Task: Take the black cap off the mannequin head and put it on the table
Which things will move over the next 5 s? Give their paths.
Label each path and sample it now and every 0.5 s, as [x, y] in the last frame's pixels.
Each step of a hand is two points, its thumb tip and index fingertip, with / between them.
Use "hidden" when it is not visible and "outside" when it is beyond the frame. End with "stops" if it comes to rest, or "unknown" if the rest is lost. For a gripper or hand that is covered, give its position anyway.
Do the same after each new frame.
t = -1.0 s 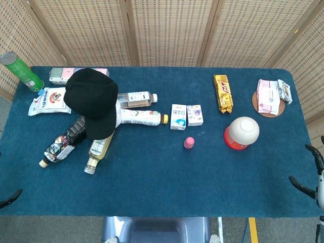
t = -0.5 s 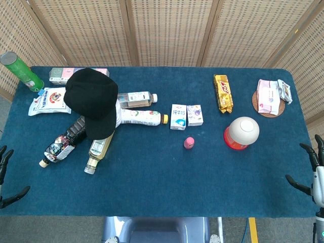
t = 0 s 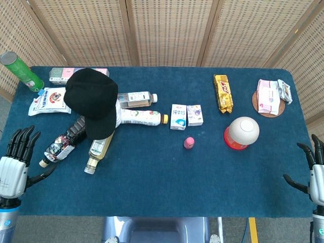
black cap: [93, 101] [93, 101] [93, 101] [93, 101] [93, 102] [92, 99] [92, 100] [91, 101] [74, 93] [26, 69] [41, 78]
left hand: [55, 166]/[40, 132] [89, 146]/[73, 113] [98, 143]/[83, 112] [103, 140]/[88, 112] [105, 139]/[89, 112] [100, 135]/[81, 109] [96, 135]/[87, 118] [94, 133]/[90, 124] [84, 123]/[76, 115] [47, 106]/[33, 99] [46, 120]/[39, 110]

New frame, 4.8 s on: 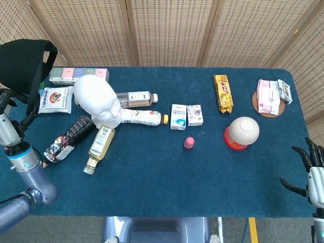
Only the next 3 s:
black cap: [23, 71] [68, 89] [144, 138] [153, 140] [158, 142] [149, 142] [150, 151]
left hand: [36, 105]/[24, 97] [61, 142]/[62, 129] [116, 170]/[119, 173] [136, 165]/[139, 166] [150, 161]/[154, 156] [120, 157]/[132, 132] [93, 156]/[99, 125]

